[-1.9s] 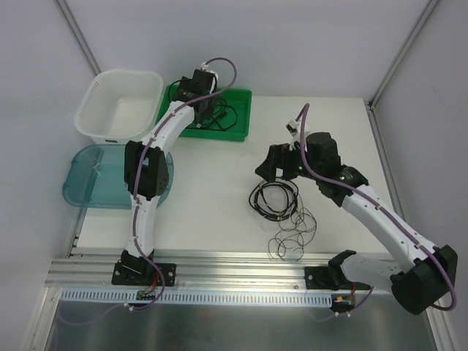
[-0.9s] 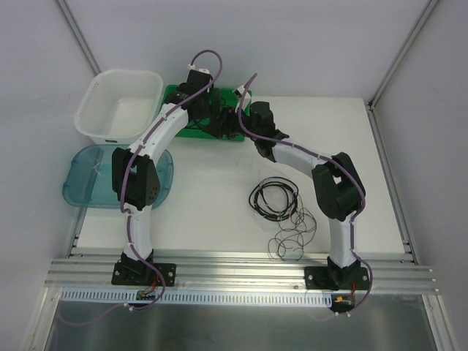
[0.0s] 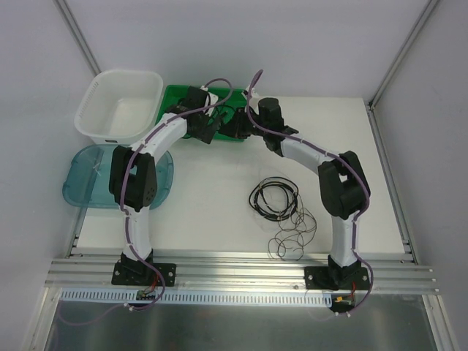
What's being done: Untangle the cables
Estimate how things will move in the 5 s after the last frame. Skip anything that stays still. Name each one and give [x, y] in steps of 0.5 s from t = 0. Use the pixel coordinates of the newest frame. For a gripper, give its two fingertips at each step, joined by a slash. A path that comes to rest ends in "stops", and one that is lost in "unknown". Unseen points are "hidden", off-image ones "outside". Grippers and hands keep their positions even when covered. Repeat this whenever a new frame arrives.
black USB cable: [273, 198] [273, 198] [273, 198] [273, 198] [273, 198] [273, 198] [272, 200] [263, 192] [230, 166] [206, 153] [205, 158]
thin white wire: [276, 208] [276, 208] [276, 208] [276, 208] [276, 208] [276, 208] [276, 208] [271, 203] [255, 192] [243, 191] [239, 199]
thin white wire: [279, 203] [279, 203] [279, 203] [279, 203] [279, 203] [279, 203] [279, 203] [275, 198] [266, 183] [260, 173] [260, 173]
robot's left gripper: [186, 130]/[208, 140] [192, 131]/[211, 142] [201, 118]/[219, 128] [179, 138]/[202, 137] [196, 167]/[219, 167] [225, 189]/[249, 191] [252, 197]/[261, 199] [242, 192]/[243, 192] [197, 146]/[198, 146] [163, 142]/[164, 142] [180, 153]/[181, 153]
robot's right gripper: [220, 131]/[221, 130] [231, 125]/[232, 124] [232, 117]/[233, 117] [229, 115]/[247, 118] [264, 122]/[288, 123] [288, 192]/[312, 193] [294, 208]/[317, 210] [286, 219]/[309, 221] [297, 220]/[301, 221] [327, 195]/[328, 195] [263, 200]/[281, 193]

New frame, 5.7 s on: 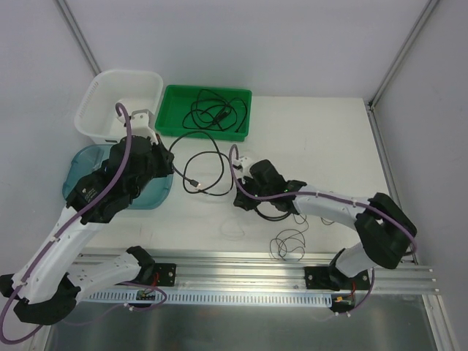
black USB cable: [203, 165] [195, 163] [186, 163] [183, 168] [190, 170] [195, 170] [195, 169] [196, 165] [199, 159] [208, 151] [217, 147]
thin white wire: [233, 212] [259, 187] [283, 161] [265, 168] [247, 185] [245, 189] [245, 189] [244, 193] [240, 204] [241, 199] [241, 199]
thin white wire: hidden hidden [331, 165] [327, 180] [317, 197] stops
robot's left gripper: [171, 154]/[172, 154] [145, 153]/[146, 152] [134, 157]/[134, 157] [139, 159]/[140, 159] [160, 156]/[161, 156] [166, 157]/[167, 157] [168, 155]/[169, 155] [168, 153]/[168, 153] [169, 147]/[169, 147] [195, 144]/[195, 144] [197, 144]/[197, 144]
robot's right gripper: [235, 203]/[235, 203] [304, 170]/[304, 170] [336, 156]/[336, 156] [337, 139]/[337, 139] [296, 191]/[311, 190] [247, 179]/[258, 171] [229, 176]/[237, 168] [232, 188]/[236, 184] [236, 193]/[236, 193] [223, 186]/[223, 186] [232, 186]/[232, 186]

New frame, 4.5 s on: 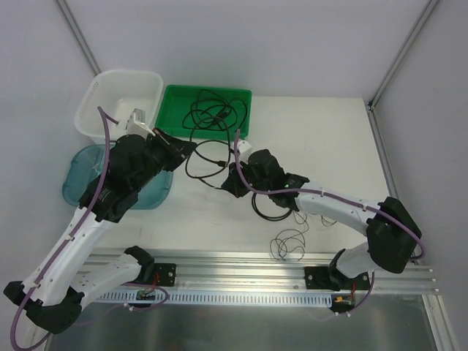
black USB cable: [208, 150] [217, 146] [220, 146] [222, 144] [211, 128] [202, 115] stops
thin white wire: [241, 199] [241, 199] [243, 196] [244, 195] [253, 195] [260, 196] stops
robot's left gripper: [195, 144]/[196, 143] [196, 144]/[196, 144] [200, 148]/[200, 148] [205, 144]/[205, 144] [190, 131]/[190, 131] [175, 88]/[176, 88] [178, 69]/[179, 68] [186, 112]/[192, 110] [176, 96]/[200, 89] [217, 182]/[242, 187] [210, 212]/[234, 215]
robot's right gripper: [222, 186]/[222, 186] [233, 187]/[233, 187] [226, 184]/[226, 184] [213, 185]/[213, 185] [241, 197]/[241, 197] [269, 196]/[294, 192] [280, 196]/[307, 191] [283, 199]/[309, 194] [290, 199]/[317, 195] [301, 197]/[317, 199] [288, 195]/[297, 196]

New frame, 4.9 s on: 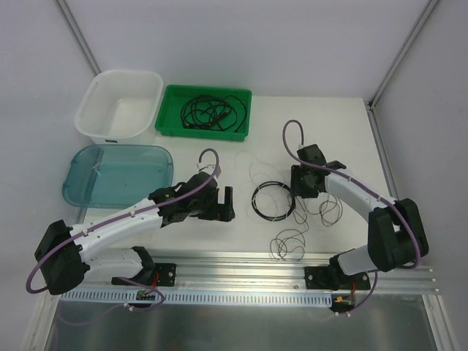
thin white wire: [261, 195] [261, 195] [259, 195] [255, 195] [216, 135] [163, 139] [131, 169] [123, 184] stops
robot's left gripper: [210, 212]/[234, 215] [221, 211]/[245, 214] [243, 213]/[253, 216] [240, 207]/[241, 207] [210, 136]/[211, 136] [148, 108]/[149, 108] [100, 142]/[101, 142] [94, 168]/[119, 157] [142, 177]/[168, 170] [175, 202]/[199, 200] [176, 207]/[200, 205]
robot's right gripper: [291, 195]/[301, 196] [285, 195]/[296, 196] [292, 188]/[312, 190] [301, 194]/[324, 196] [302, 195]/[327, 198] [302, 197]/[327, 200] [301, 199]/[326, 202] [298, 201]/[322, 203] [290, 198]/[313, 201] [281, 178]/[297, 179] [279, 178]/[288, 180]

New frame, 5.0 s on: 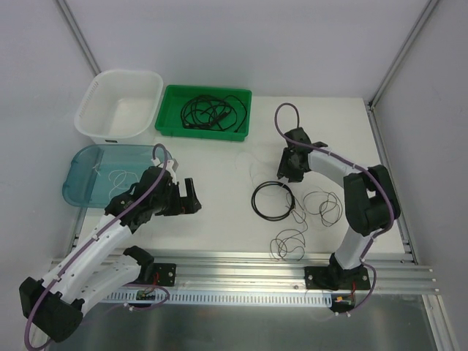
thin white wire: [260, 173] [260, 173] [261, 132] [244, 147] [246, 169] [240, 177] [239, 179] [234, 183] [214, 186] [164, 181] [133, 183]
robot's left gripper: [176, 207]/[200, 205] [177, 208]/[201, 206] [178, 209]/[202, 207] [183, 202]/[205, 202] [193, 199]/[214, 199] [224, 196]/[249, 209] [238, 183]/[255, 194] [243, 188]/[243, 188] [229, 173]/[229, 174] [174, 141]/[174, 141] [123, 148]/[123, 148]
robot's right gripper: [280, 178]/[288, 180] [282, 180]/[282, 180] [267, 114]/[267, 114] [261, 128]/[261, 128] [253, 169]/[253, 169] [247, 170]/[247, 170] [242, 172]/[242, 172] [237, 168]/[249, 174] [260, 162]/[285, 169] [292, 180]/[318, 187] [291, 184]/[318, 190]

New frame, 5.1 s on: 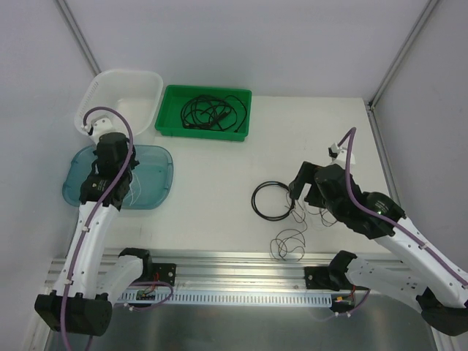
thin white wire: [317, 197] [317, 197] [317, 197] [317, 197] [317, 197] [309, 182] [289, 180] [272, 202] [264, 201] [262, 198] [262, 194]
robot's left gripper: [121, 155]/[123, 154] [114, 163]/[139, 153] [153, 180]/[177, 179] [159, 182]/[183, 184] [160, 182]/[184, 185] [162, 182]/[185, 186] [163, 182]/[186, 187] [186, 190]/[206, 196] [219, 201]/[238, 205] [240, 206]/[256, 210] [243, 210]/[243, 210]
robot's right gripper: [291, 185]/[318, 191] [303, 189]/[330, 195] [310, 193]/[328, 200] [305, 194]/[314, 198] [311, 197]/[311, 197] [312, 164]/[312, 164] [280, 141]/[280, 141] [262, 179]/[262, 179] [253, 177]/[253, 177] [250, 178]/[250, 178] [261, 174]/[261, 174]

